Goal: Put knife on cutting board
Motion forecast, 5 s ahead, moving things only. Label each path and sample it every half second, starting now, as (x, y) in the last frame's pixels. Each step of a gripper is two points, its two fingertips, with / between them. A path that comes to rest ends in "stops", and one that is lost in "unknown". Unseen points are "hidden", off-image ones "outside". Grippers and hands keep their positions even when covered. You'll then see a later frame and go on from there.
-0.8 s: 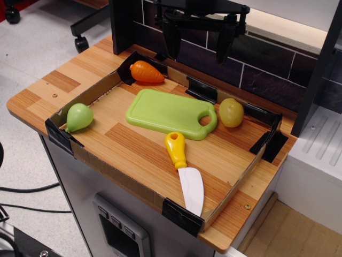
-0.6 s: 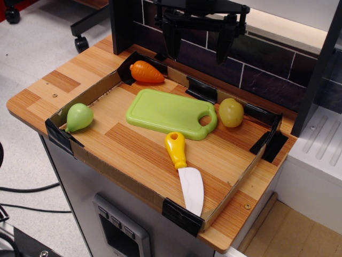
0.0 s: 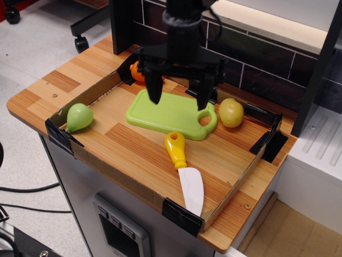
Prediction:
toy knife with yellow handle and white blade: (185, 173) (185, 173) (185, 173) (185, 173) (188, 169) (195, 150) (198, 86) (172, 79) (168, 87) (163, 99) (162, 102)
black robot gripper: (156, 103)/(201, 109) (150, 130)/(196, 127) (150, 140)/(195, 138) (150, 151)/(193, 149) (156, 143)/(192, 142) (164, 122)/(192, 119) (160, 72)/(184, 62) (132, 77)/(151, 63) (129, 84)/(148, 71) (124, 91)/(145, 79) (126, 99)/(156, 83)

